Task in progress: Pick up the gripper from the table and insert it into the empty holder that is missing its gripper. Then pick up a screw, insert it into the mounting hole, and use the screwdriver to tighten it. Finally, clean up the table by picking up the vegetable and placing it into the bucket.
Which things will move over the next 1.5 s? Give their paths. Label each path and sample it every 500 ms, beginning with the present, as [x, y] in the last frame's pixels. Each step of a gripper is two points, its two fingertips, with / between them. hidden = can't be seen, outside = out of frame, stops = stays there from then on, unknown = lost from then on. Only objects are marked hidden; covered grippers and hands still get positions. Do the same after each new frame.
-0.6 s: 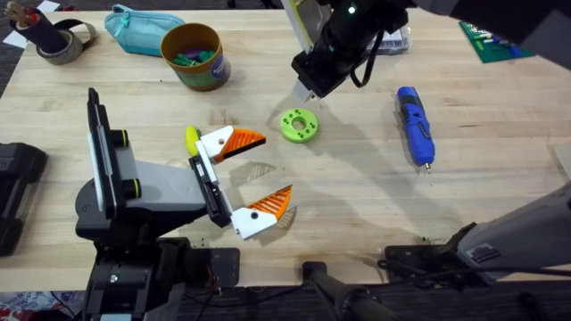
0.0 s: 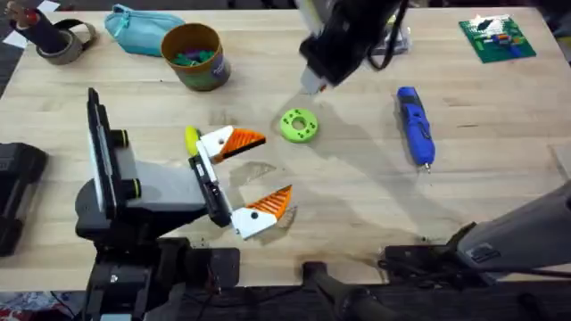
small black screw: hidden [325, 35] [275, 43] hidden
right gripper: [316, 86]/[320, 89] [324, 31]/[328, 34] [275, 39]/[279, 42] [249, 67]/[254, 69]

